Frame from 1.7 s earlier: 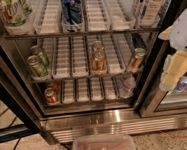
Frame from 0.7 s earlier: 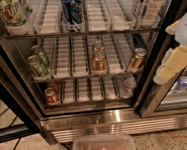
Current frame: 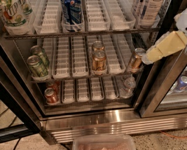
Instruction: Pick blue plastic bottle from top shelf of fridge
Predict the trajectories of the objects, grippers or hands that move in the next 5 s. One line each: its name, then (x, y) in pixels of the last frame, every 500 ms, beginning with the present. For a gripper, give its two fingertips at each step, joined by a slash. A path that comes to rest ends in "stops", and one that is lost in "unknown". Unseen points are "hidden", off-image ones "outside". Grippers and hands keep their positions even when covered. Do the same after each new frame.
robot gripper with yellow fingers: (145, 60)/(175, 18) (139, 52)/(176, 17) (134, 45)/(176, 14) (130, 40)/(175, 12) (129, 38)/(175, 10) (129, 37)/(174, 8) (128, 35)/(173, 5) (126, 32)/(171, 3) (123, 27)/(169, 1) (122, 27)/(169, 1) (124, 25)/(171, 1)

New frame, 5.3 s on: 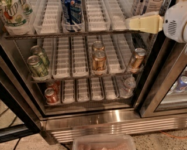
robot gripper with yellow fingers: (127, 24)/(172, 1) (130, 21)/(174, 1) (134, 18)/(174, 1) (136, 16)/(174, 1) (136, 15)/(174, 1) (130, 14)/(167, 2) (124, 14)/(161, 2) (124, 14)/(161, 3) (124, 14)/(161, 2) (129, 10)/(164, 1) (133, 8)/(165, 1)

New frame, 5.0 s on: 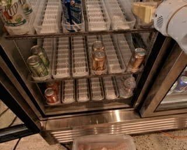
blue-labeled plastic tea bottle: (150, 11) (150, 11) (150, 11) (150, 11) (150, 11) (150, 10) (150, 7) (150, 7) (150, 6) (154, 16) (152, 25)
robot gripper with yellow fingers: (133, 8)/(165, 1) (134, 7)/(163, 1) (135, 6)/(160, 2) (139, 6)/(158, 2) (139, 6)/(157, 3) (140, 5)/(157, 2) (140, 1)/(158, 0) (141, 0)/(159, 0) (142, 0)/(160, 0) (142, 14)/(161, 9) (138, 30)/(158, 21)

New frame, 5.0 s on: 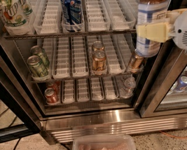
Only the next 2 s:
blue-labeled plastic tea bottle: (152, 25) (142, 28) (119, 38) (98, 53) (83, 66)
robot gripper with yellow fingers: (138, 30)/(158, 21) (129, 36)/(148, 25) (106, 51)/(124, 37) (87, 72)/(103, 52) (73, 87)/(88, 62)

